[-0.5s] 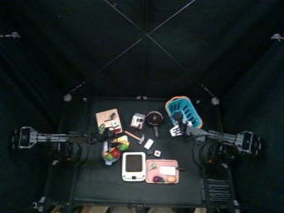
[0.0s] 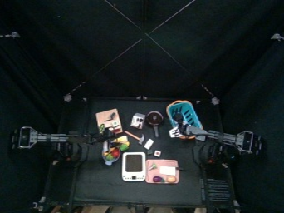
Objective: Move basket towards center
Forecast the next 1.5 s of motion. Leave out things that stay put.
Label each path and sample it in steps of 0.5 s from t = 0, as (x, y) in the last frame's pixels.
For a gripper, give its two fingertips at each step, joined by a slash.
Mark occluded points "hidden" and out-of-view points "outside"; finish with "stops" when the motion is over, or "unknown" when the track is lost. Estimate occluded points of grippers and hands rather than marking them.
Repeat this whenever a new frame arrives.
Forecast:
teal basket with orange rim: (184, 120) (180, 127) (173, 132) (173, 132)
white slotted spatula: (179, 131) (176, 139) (168, 144) (169, 144)
right gripper: (177, 128)/(178, 131) (173, 135)/(173, 138) (166, 140)/(166, 143) (166, 141)/(166, 144)

